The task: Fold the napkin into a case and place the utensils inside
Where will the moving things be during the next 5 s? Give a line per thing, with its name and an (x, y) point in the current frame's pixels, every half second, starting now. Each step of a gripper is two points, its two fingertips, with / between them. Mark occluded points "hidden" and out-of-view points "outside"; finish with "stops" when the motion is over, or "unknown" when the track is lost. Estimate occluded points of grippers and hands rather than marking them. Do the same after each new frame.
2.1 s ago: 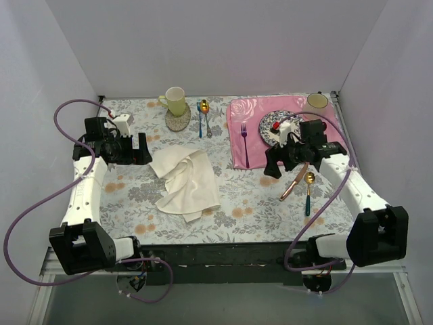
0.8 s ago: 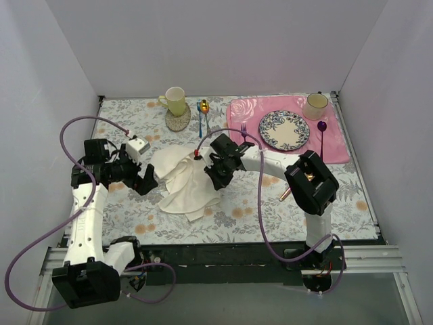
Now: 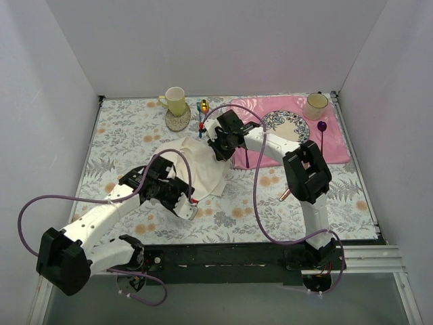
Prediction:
white cloth napkin: (192, 167) (192, 167) (192, 167) (193, 167) (190, 165) (188, 162) (169, 139) (150, 126) (137, 146) (150, 159) (169, 126)
robot's left gripper: (189, 190)/(183, 202) (195, 197)/(187, 205) (198, 188)/(197, 190) (186, 137)/(187, 138) (175, 137)/(176, 137) (160, 132)/(161, 132) (127, 101)/(129, 101) (67, 78)/(70, 78) (12, 100)/(16, 99) (65, 93)/(68, 93) (74, 70)/(77, 70)
robot's right gripper: (218, 159)/(218, 159) (216, 158)/(216, 158) (215, 160)/(220, 154) (239, 160)/(247, 158) (220, 189)/(227, 189) (217, 189)/(217, 189) (224, 142)/(224, 142) (233, 101)/(233, 101) (232, 108)/(232, 108) (227, 90)/(227, 90) (223, 70)/(223, 70)

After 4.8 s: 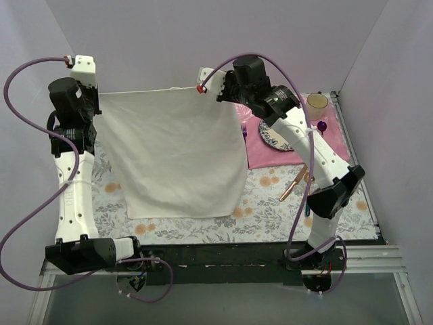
white cloth napkin: (175, 152) (162, 97) (172, 136) (173, 177) (176, 182) (176, 177) (176, 173) (176, 170) (176, 170) (176, 170) (167, 176)
robot's left gripper: (84, 94)/(87, 94) (67, 71)/(69, 71) (90, 139)/(92, 140) (115, 193)/(116, 194) (123, 196)/(125, 197) (113, 166)/(115, 167) (114, 159)/(115, 159) (115, 160)/(117, 160) (107, 168)/(119, 169) (128, 193)/(133, 194) (114, 171)/(119, 171)
robot's right gripper: (230, 84)/(230, 84) (226, 61)/(226, 61) (232, 150)/(232, 150) (243, 198)/(243, 198) (240, 194)/(240, 194) (227, 156)/(227, 156) (224, 140)/(224, 140) (223, 138)/(223, 138) (229, 148)/(231, 137) (226, 175)/(226, 174) (202, 215)/(202, 214)

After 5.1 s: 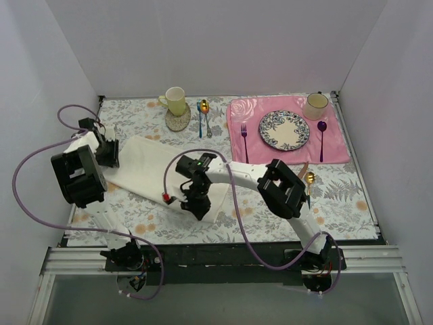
white cloth napkin: (165, 177) (168, 176) (162, 176) (158, 176) (155, 179) (152, 184) (156, 184) (165, 182) (163, 182) (163, 182) (165, 174)
robot's left gripper: (113, 166)/(119, 166) (130, 172)/(138, 172) (132, 179)/(137, 178) (131, 160)/(139, 160) (136, 189)/(144, 188) (118, 181)/(127, 180) (148, 162)/(154, 163) (167, 145)/(176, 148) (142, 188)/(151, 190) (134, 179)/(140, 179) (129, 163)/(137, 164)
robot's right gripper: (199, 219)/(198, 217) (213, 171)/(213, 170) (209, 196)/(209, 195) (170, 216)/(169, 213) (185, 189)/(185, 187) (165, 230)/(164, 228) (195, 165)/(196, 160) (203, 163)/(205, 159) (203, 163)/(204, 160) (202, 192)/(203, 190) (213, 185)/(214, 182)

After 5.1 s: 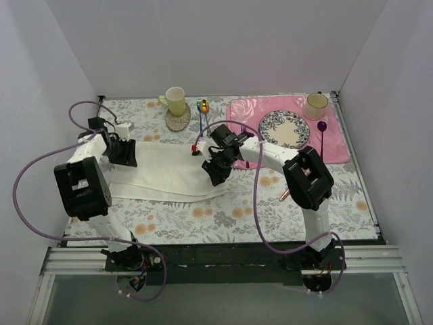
white cloth napkin: (166, 172) (165, 179) stops
robot's left gripper: (128, 164)/(137, 165) (123, 193)/(129, 193) (113, 180)/(126, 179) (97, 193)/(110, 188) (97, 199)/(107, 195) (99, 198)/(107, 196) (112, 194)/(116, 193) (107, 202)/(110, 201) (100, 193)/(108, 190) stops
robot's right gripper: (213, 185)/(215, 182) (219, 194)/(220, 191) (216, 188)/(219, 181) (226, 199)/(230, 190) (229, 193)/(235, 187) (228, 194)/(232, 191) (218, 188)/(220, 186) (220, 190)/(222, 188) (223, 186)/(229, 179) (227, 193)/(234, 188) (224, 196)/(229, 193)

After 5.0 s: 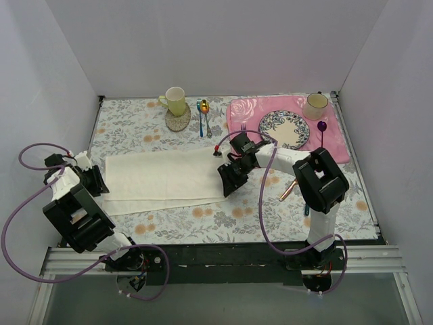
robot's left gripper: (100, 194)/(108, 191) (100, 194)/(108, 192) (99, 194)/(105, 193) (104, 197)/(109, 196) (105, 197)/(107, 197) (104, 197)/(107, 196) (105, 198)/(110, 197) (106, 198)/(108, 198) (105, 196)/(107, 195) (105, 196)/(107, 195) (99, 187)/(100, 187)
robot's right gripper: (224, 196)/(229, 193) (228, 192)/(228, 192) (227, 191)/(227, 191) (227, 191)/(227, 191) (227, 191)/(227, 191) (228, 190)/(228, 190) (228, 189)/(228, 189) (227, 189)/(227, 189) (227, 188)/(227, 188) (227, 188)/(227, 188) (224, 184)/(224, 184)

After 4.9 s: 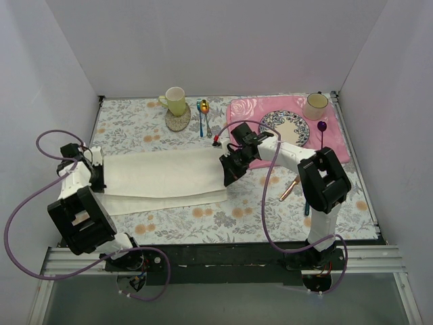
robot's left gripper: (102, 191)/(103, 191) (99, 198)/(101, 197) (103, 207)/(105, 207) (97, 198)/(98, 198) (100, 206)/(101, 206) (101, 208)/(103, 208) (98, 207)/(99, 207) (102, 215)/(103, 215) (98, 216)/(109, 217) (100, 191)/(106, 191) (112, 212)/(116, 212)
robot's right gripper: (225, 185)/(225, 185) (225, 185)/(225, 185) (227, 191)/(227, 191) (226, 188)/(226, 188) (225, 193)/(225, 193) (226, 194)/(226, 194) (226, 194)/(226, 194) (226, 194)/(226, 194) (226, 194)/(230, 190) (220, 169)/(223, 165) (213, 171)/(216, 167)

